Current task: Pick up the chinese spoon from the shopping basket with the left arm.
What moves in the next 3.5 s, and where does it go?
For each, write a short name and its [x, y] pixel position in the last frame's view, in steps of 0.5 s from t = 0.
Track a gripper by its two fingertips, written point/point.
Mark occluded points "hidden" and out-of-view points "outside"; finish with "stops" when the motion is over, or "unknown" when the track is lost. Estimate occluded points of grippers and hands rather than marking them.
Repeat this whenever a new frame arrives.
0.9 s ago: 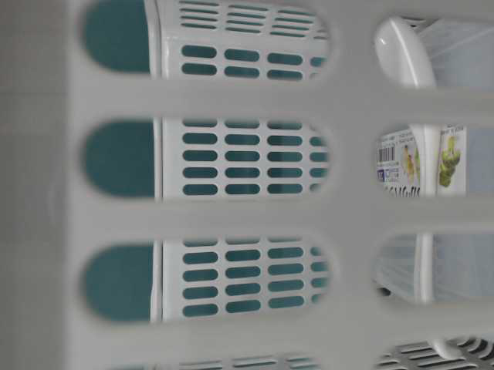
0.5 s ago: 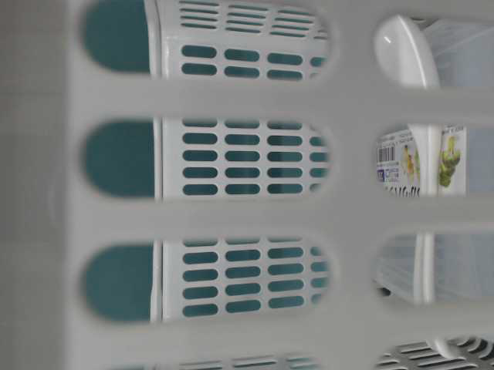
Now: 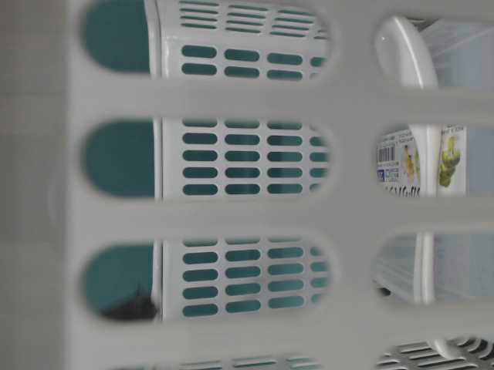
white chinese spoon: [420, 162] [420, 162] [423, 162] [426, 162] hidden hidden hidden [83, 148]
black robot gripper: [142, 293]/[157, 310] [230, 198]/[240, 224] [357, 189]/[353, 217] [485, 179]/[465, 210] outside outside outside [110, 145]/[111, 162]

